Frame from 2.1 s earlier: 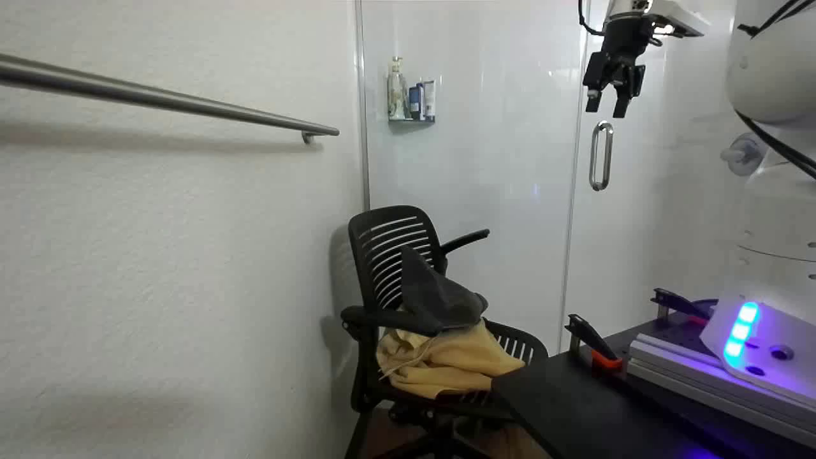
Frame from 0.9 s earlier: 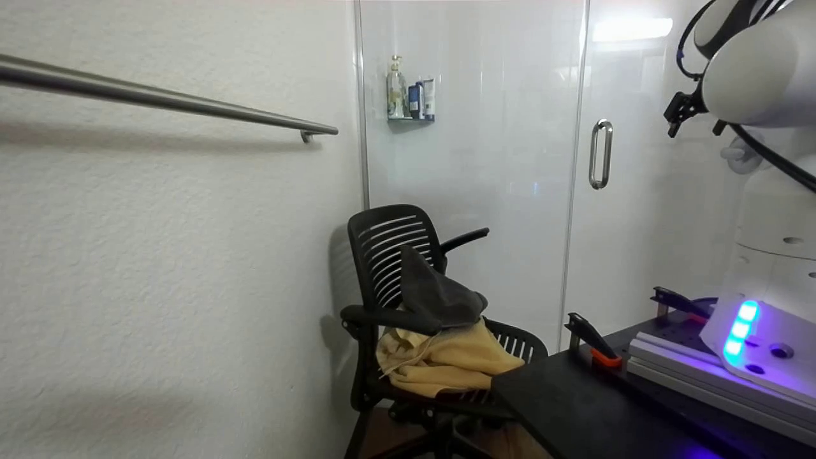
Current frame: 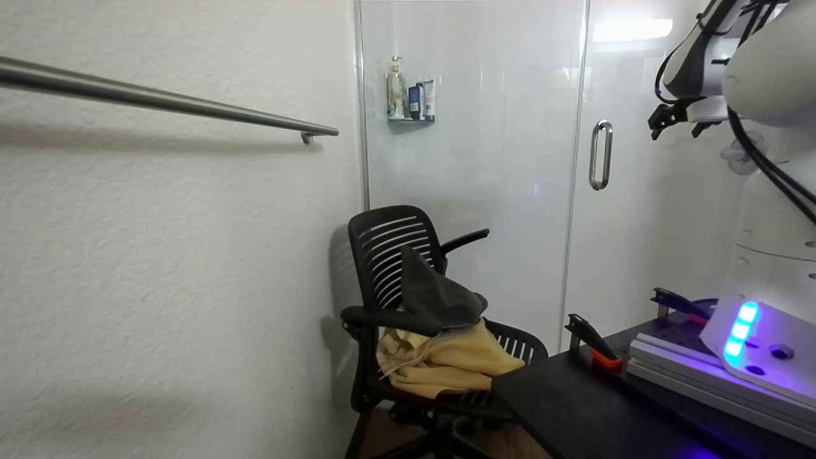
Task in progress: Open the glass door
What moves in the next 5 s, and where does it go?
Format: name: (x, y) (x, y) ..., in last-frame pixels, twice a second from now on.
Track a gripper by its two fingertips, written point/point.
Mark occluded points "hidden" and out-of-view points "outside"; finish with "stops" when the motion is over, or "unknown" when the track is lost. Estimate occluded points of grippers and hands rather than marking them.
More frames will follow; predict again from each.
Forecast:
gripper: (691, 134)/(655, 137) (664, 127)/(631, 132) (676, 129)/(642, 133) (669, 133)/(635, 135) (663, 132)/(630, 134) (656, 131)/(625, 133) (655, 136)/(624, 138) (631, 150)/(604, 148) (628, 150)/(601, 149) (618, 153)/(592, 152) (611, 156)/(596, 156)

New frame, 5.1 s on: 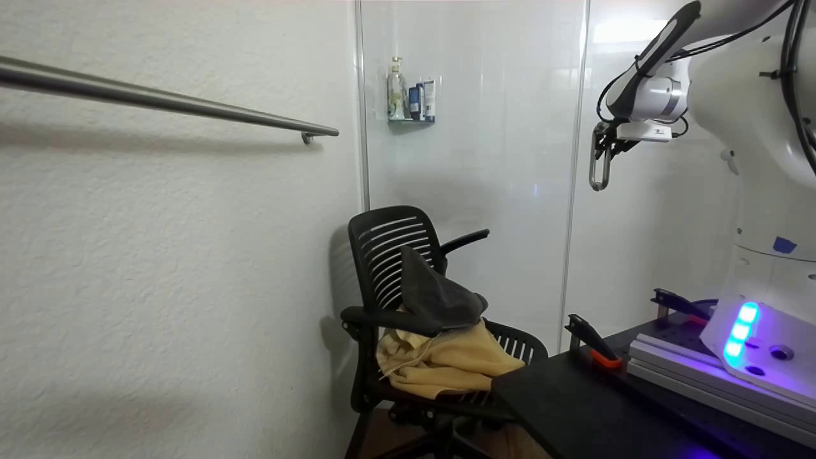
gripper: (609, 157)/(598, 156) (610, 157)/(602, 157) (612, 158)/(605, 158) (613, 163)/(605, 163) (631, 149)/(611, 151) (660, 137)/(628, 144) (656, 136)/(625, 141) (633, 151)/(604, 152) (637, 134)/(610, 137) (630, 105)/(604, 110) (632, 109)/(606, 114)

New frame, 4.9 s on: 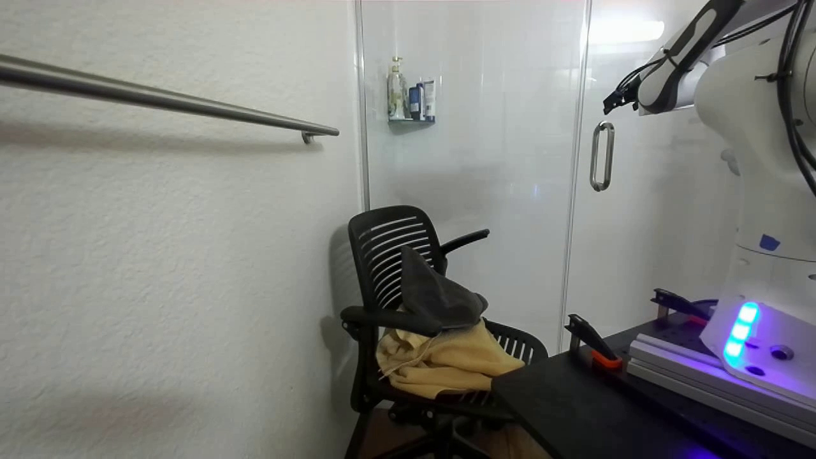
glass door with metal handle: (662, 166) (662, 166) (662, 166) (662, 166) (662, 166) (664, 166) (667, 166) (672, 167) (681, 167) (689, 168) (694, 169)
gripper: (632, 105)/(606, 110) (632, 128)/(606, 130) (624, 148)/(600, 149) (614, 148)/(602, 149) (607, 148)/(601, 148) (610, 149)/(604, 150) (616, 150)/(610, 150) (629, 151)/(623, 151) (644, 151)/(638, 151) (660, 151)/(652, 152) (672, 151)/(664, 152)

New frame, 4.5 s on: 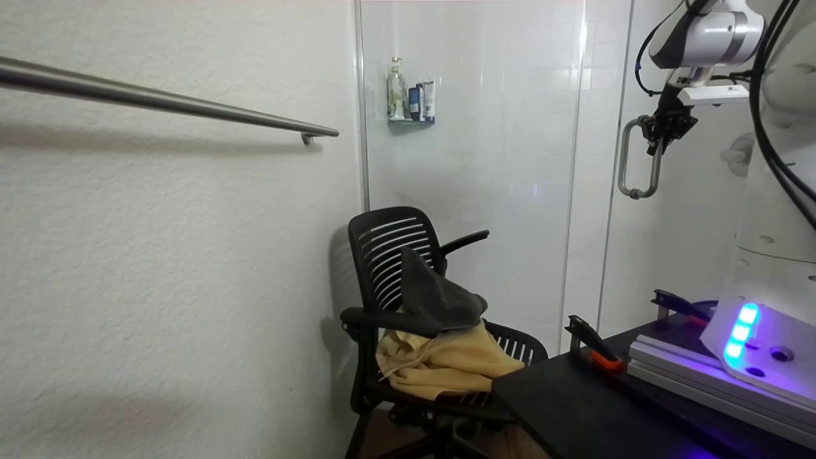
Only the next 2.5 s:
glass door with metal handle: (689, 168) (693, 169) (698, 169) (703, 170) (709, 170) (711, 170)
gripper: (659, 151)/(652, 152) (671, 151)/(663, 152) (681, 151)/(673, 152) (694, 151)/(685, 151) (708, 150)/(699, 151) (713, 147)/(700, 149)

